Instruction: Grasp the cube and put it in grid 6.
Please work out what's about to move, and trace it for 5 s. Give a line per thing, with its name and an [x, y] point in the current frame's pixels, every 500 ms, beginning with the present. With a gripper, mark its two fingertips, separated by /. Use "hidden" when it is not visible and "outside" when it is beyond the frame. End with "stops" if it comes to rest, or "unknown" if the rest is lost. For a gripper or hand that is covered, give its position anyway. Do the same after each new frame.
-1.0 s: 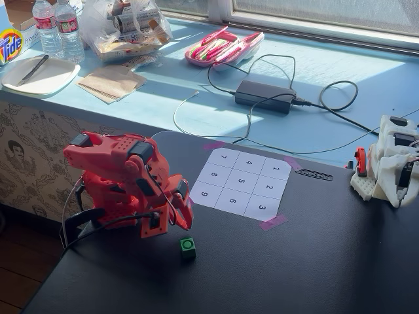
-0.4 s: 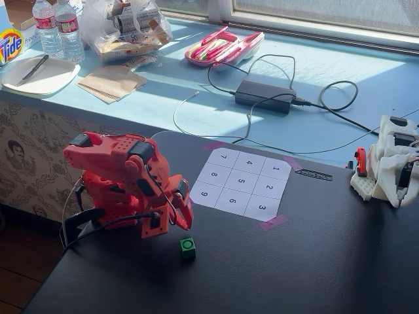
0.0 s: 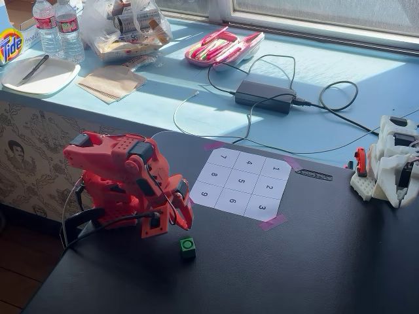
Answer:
green cube: [188, 248] [188, 248] [188, 248] [188, 248] [188, 248] [189, 248] [189, 248] [206, 207] [225, 192] [230, 194] [229, 196]
red robot gripper: [187, 230]/[191, 228] [187, 230]/[191, 228] [188, 228]/[191, 226] [184, 221]/[192, 218] [179, 235]/[196, 226] [181, 242]/[196, 236] [182, 249]/[196, 246] [202, 211]/[211, 205] [223, 200]/[229, 189] [228, 203]/[232, 191] [238, 199]/[241, 184]

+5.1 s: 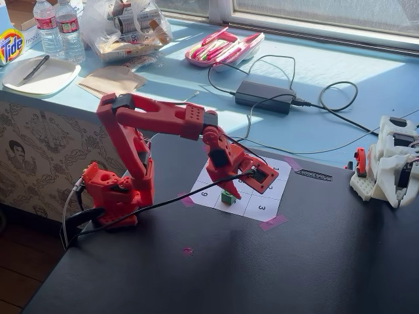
red robot gripper: [240, 199]/[242, 183] [211, 196]/[214, 193] [184, 215]/[188, 212] [185, 225]/[188, 223] [188, 228]/[191, 226] stops

